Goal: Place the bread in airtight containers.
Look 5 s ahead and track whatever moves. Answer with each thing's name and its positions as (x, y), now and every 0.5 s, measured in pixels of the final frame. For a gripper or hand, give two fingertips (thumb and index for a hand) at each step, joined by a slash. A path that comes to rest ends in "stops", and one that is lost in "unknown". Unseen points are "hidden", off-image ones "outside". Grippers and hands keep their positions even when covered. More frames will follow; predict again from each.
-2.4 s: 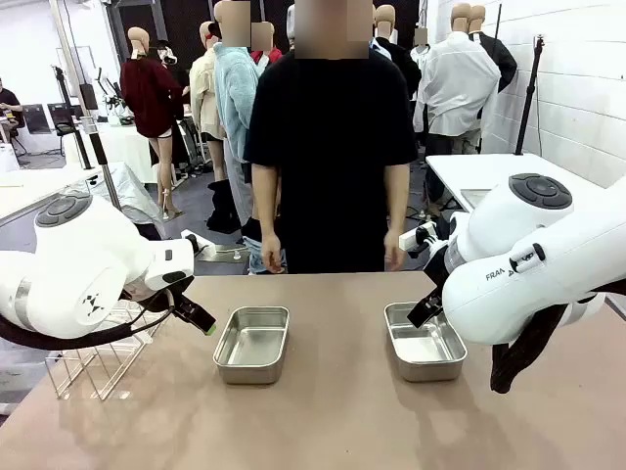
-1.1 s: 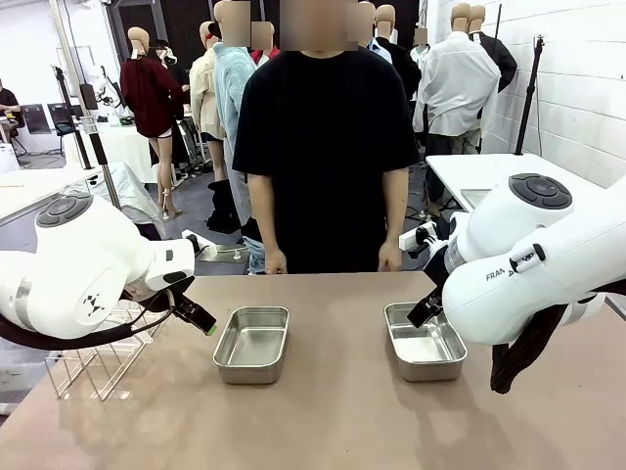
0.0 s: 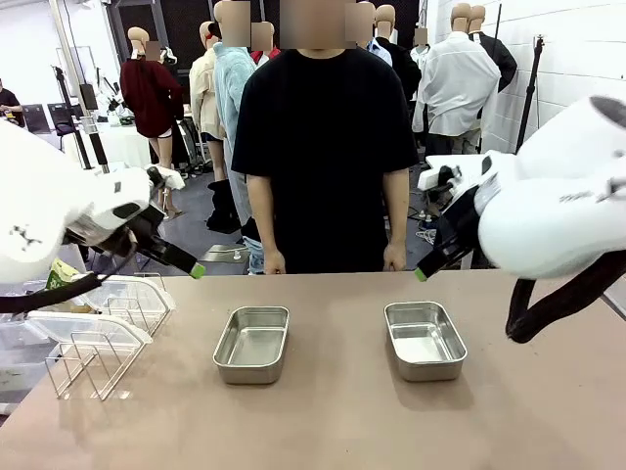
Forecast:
perforated metal baking tray: hidden (520, 208) (520, 208) (520, 208) (520, 208) (520, 208) (520, 207) (519, 205) (471, 209) (358, 224) (310, 230)
metal tongs: hidden hidden hidden hidden hidden hidden hidden hidden (423, 214) (293, 214) (239, 219)
golden croissant: hidden hidden hidden hidden hidden hidden hidden hidden (476, 198) (372, 216) (324, 223)
golden croissant: hidden hidden hidden hidden hidden hidden hidden hidden (453, 204) (333, 217) (281, 225)
hand on the left: (283, 274)/(278, 282) (285, 274)/(279, 282) (285, 274)/(280, 282) (285, 274)/(280, 282) (288, 274)/(283, 282) (414, 233)/(417, 245) (496, 202)/(502, 213) (496, 201)/(502, 212) (428, 204)/(428, 219) (292, 206)/(278, 219) (245, 209)/(225, 221)
hand on the right: (385, 268)/(393, 276) (383, 268)/(390, 276) (383, 269)/(391, 276) (384, 269)/(392, 276) (386, 269)/(393, 276) (457, 201)/(453, 215) (480, 182)/(485, 188) (483, 180)/(487, 188) (480, 184)/(486, 192) (412, 206)/(430, 213) (373, 211)/(393, 218)
robot's left gripper: (201, 275)/(171, 261) (182, 256)/(156, 243) (180, 252)/(155, 240) stops
robot's right gripper: (451, 257)/(418, 276) (474, 220)/(441, 235) (475, 224)/(442, 240) (474, 236)/(442, 252) stops

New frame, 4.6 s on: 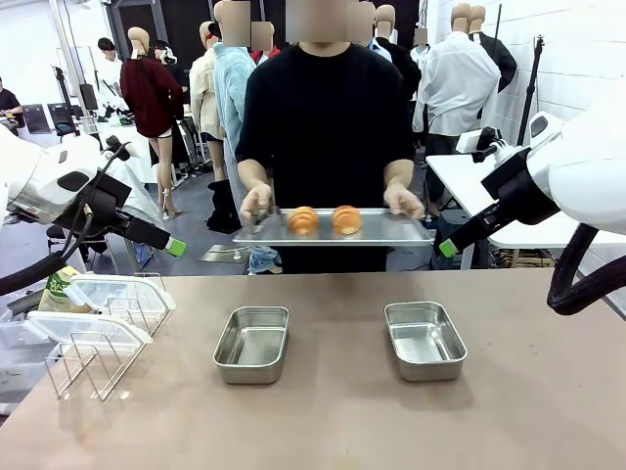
perforated metal baking tray: (334, 227) (304, 231) (310, 221) (320, 220) (331, 220) stops
metal tongs: (261, 213) (234, 220) (245, 211) (256, 209) (267, 210) stops
golden croissant: (346, 220) (319, 223) (325, 214) (334, 213) (342, 213) stops
golden croissant: (303, 220) (276, 226) (284, 216) (293, 214) (301, 215) stops
hand on the left: (264, 207)/(246, 218) (241, 210)/(220, 222) (250, 202)/(229, 213) (258, 201)/(238, 211) (267, 201)/(247, 211) stops
hand on the right: (395, 211)/(416, 218) (368, 211)/(387, 218) (378, 205)/(393, 212) (385, 204)/(400, 211) (391, 205)/(407, 211) stops
robot's left gripper: (181, 251)/(155, 240) (181, 251)/(155, 240) (181, 251)/(155, 240) (181, 251)/(155, 240) (197, 265)/(171, 253) (234, 302)/(199, 290) (229, 318)/(188, 307) (233, 328)/(191, 321) (234, 333)/(191, 328) (243, 329)/(199, 331) (243, 333)/(200, 336)
robot's right gripper: (476, 233)/(443, 250) (476, 233)/(443, 250) (476, 233)/(443, 250) (476, 233)/(443, 250) (463, 241)/(431, 256) (473, 297)/(432, 302) (479, 307)/(437, 310) (476, 309)/(433, 312) (471, 316)/(429, 318) (476, 327)/(433, 327) (478, 336)/(435, 335)

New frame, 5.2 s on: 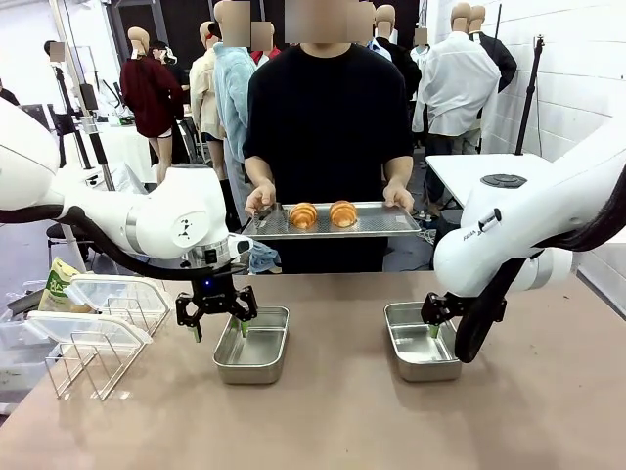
stainless steel container: (251, 346) (251, 346) (251, 346) (252, 345) (251, 343) (248, 334) (239, 292) (235, 273) stops
stainless steel container: (425, 342) (425, 342) (425, 342) (427, 341) (429, 340) (432, 334) (442, 305) (446, 286) stops
robot's left gripper: (244, 337)/(201, 340) (248, 344)/(206, 348) (246, 347)/(214, 349) (234, 351)/(223, 352) (228, 353)/(227, 353) (223, 347)/(222, 348) (215, 299)/(214, 299) (209, 278)/(208, 278) stops
robot's right gripper: (476, 336)/(433, 336) (475, 340)/(432, 339) (468, 345)/(436, 344) (455, 346)/(446, 346) (451, 345)/(450, 345) (452, 342)/(451, 342) (468, 309)/(467, 309) (472, 282)/(471, 282) stops

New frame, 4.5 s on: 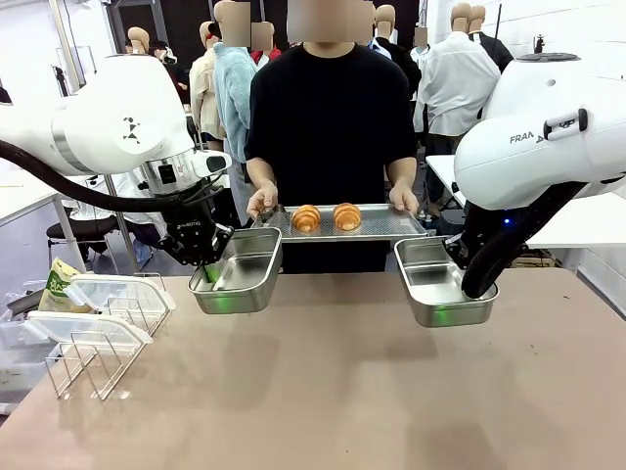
perforated metal baking tray: (335, 223) (338, 227) (341, 231) (342, 237) (345, 240) (352, 240) (360, 239) (359, 240) (351, 238) (339, 235) (330, 230)
metal tongs: (270, 212) (269, 205) (267, 198) (308, 201) (348, 191) (382, 196) (405, 217) (358, 178) (321, 195) (322, 208) (309, 201)
golden croissant: (347, 216) (348, 219) (348, 222) (349, 223) (375, 218) (414, 233) (439, 277) (431, 283) stops
golden croissant: (306, 218) (307, 223) (307, 227) (309, 231) (314, 235) (323, 236) (331, 235) (329, 236) (320, 234) (309, 230) (301, 226)
hand on the left: (271, 205)/(251, 216) (275, 195)/(255, 206) (279, 185)/(258, 195) (306, 185)/(291, 199) (332, 169)/(320, 186) (361, 161)/(350, 180) (387, 173)/(376, 195) (342, 152)/(329, 169) (310, 184)/(298, 200) (308, 199)/(299, 213) (295, 196)/(287, 211)
hand on the right: (399, 208)/(413, 213) (400, 209)/(411, 213) (400, 210)/(410, 213) (396, 209)/(405, 211) (396, 205)/(405, 208) (401, 202)/(410, 207) (408, 204)/(418, 210) (409, 205)/(419, 210) (404, 207)/(414, 210) (389, 206)/(399, 208) (378, 202)/(388, 203)

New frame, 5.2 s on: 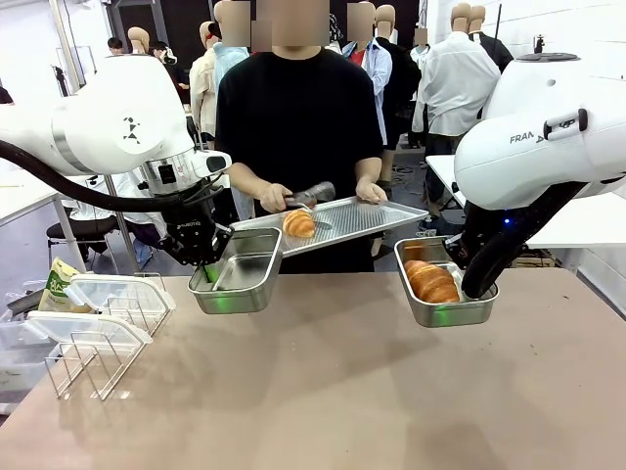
stainless steel container: (446, 282) (446, 282) (446, 310) (439, 331) (433, 337) stops
metal tongs: (304, 198) (296, 193) (314, 194) (315, 197) stops
golden croissant: (431, 283) (431, 283) (434, 312) (429, 334) (423, 339) stops
hand on the left: (291, 194)/(283, 209) (289, 192)/(280, 208) (300, 194)/(292, 207) (303, 195)/(293, 208) stops
hand on the right: (376, 200)/(385, 202) (383, 201)/(393, 203) (385, 202)/(395, 204) (386, 202)/(396, 204) stops
robot's right gripper: (472, 284)/(470, 284) (472, 285)/(470, 285) (472, 310)/(471, 310) (464, 332)/(463, 332) (457, 338)/(456, 338) (454, 341)/(450, 341) (468, 336)/(442, 334) (479, 335)/(436, 332) (479, 334)/(436, 331) (479, 334)/(436, 331) (485, 310)/(440, 308)

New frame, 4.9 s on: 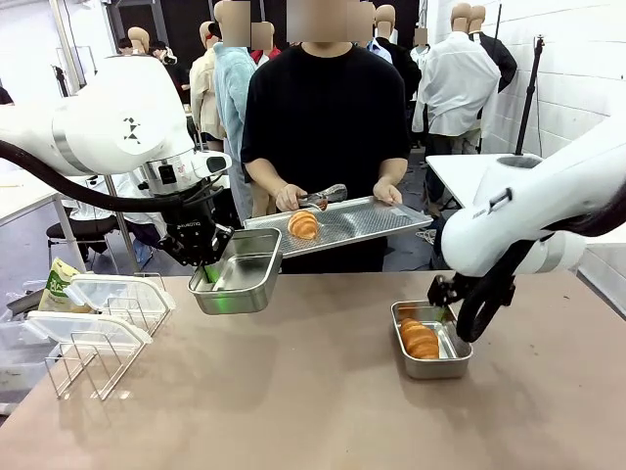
perforated metal baking tray: (336, 229) (336, 231) (338, 235) (337, 237) (338, 237) (341, 235) (342, 234) (343, 235) (338, 234) (325, 231) (322, 226)
metal tongs: (318, 198) (318, 199) (299, 199) (291, 207) (279, 194) (262, 196) (254, 210) (276, 190) (291, 190) (291, 214) (289, 212)
golden croissant: (303, 225) (302, 227) (305, 231) (306, 235) (290, 212) (268, 225) (252, 262) (253, 267) stops
hand on the left: (306, 195)/(296, 209) (306, 196)/(296, 211) (296, 190)/(281, 206) (291, 194)/(275, 209) (281, 180)/(264, 198) (268, 176)/(248, 193) (262, 186)/(239, 198) (276, 175)/(258, 192) (287, 180)/(271, 199) (288, 203)/(271, 218) (283, 200)/(267, 215)
hand on the right: (389, 202)/(400, 205) (390, 204)/(401, 206) (392, 205)/(402, 206) (392, 206)/(401, 207) (393, 206)/(403, 207) (395, 206)/(405, 207) (397, 207)/(407, 208) (397, 207)/(408, 209) (393, 207)/(404, 209) (380, 205)/(391, 206) (372, 199)/(382, 201)
robot's right gripper: (481, 324)/(438, 321) (501, 253)/(452, 251) (519, 246)/(467, 244) stops

